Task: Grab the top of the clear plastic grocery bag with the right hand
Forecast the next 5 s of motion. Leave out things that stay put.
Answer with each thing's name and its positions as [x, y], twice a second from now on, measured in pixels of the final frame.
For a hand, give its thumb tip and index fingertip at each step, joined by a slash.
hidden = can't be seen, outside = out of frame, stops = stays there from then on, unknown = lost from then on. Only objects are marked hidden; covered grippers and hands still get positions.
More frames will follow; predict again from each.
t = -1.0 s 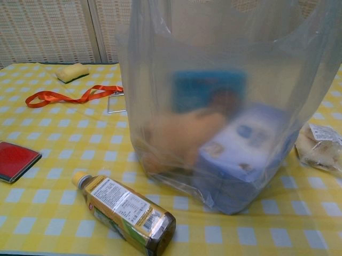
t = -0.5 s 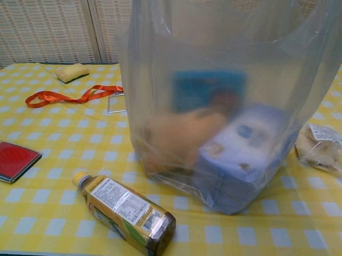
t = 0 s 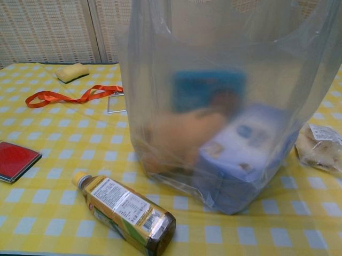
clear plastic grocery bag: [223, 100] [223, 100] [223, 100] [223, 100] [223, 100] [223, 100] [223, 100] [221, 101] [217, 103] [213, 105] [209, 107]
black robot hand: outside outside outside outside [330, 0]/[294, 0] [307, 0]/[268, 0] [278, 0]/[238, 0] [249, 0]/[208, 0] [227, 0]/[187, 0] [206, 0]/[166, 0] [183, 0]/[143, 0]

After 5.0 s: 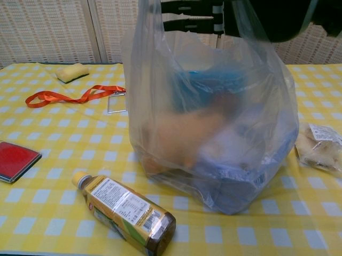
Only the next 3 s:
clear plastic grocery bag: [209, 107] [205, 108] [198, 107] [195, 104] [196, 98] [205, 92] [211, 90]
teal box: [209, 97] [208, 97] [206, 98] [205, 98] [208, 97] [217, 94] [223, 90]
orange plush toy: [180, 140] [178, 141] [173, 142] [168, 140] [165, 129] [167, 118] [169, 110]
blue and white tissue pack: [244, 156] [243, 156] [239, 156] [230, 157] [218, 159] [219, 155] [221, 152]
black robot hand: [183, 0]/[143, 0] [158, 0]/[116, 0] [133, 0]/[91, 0] [128, 0]/[85, 0] outside outside outside

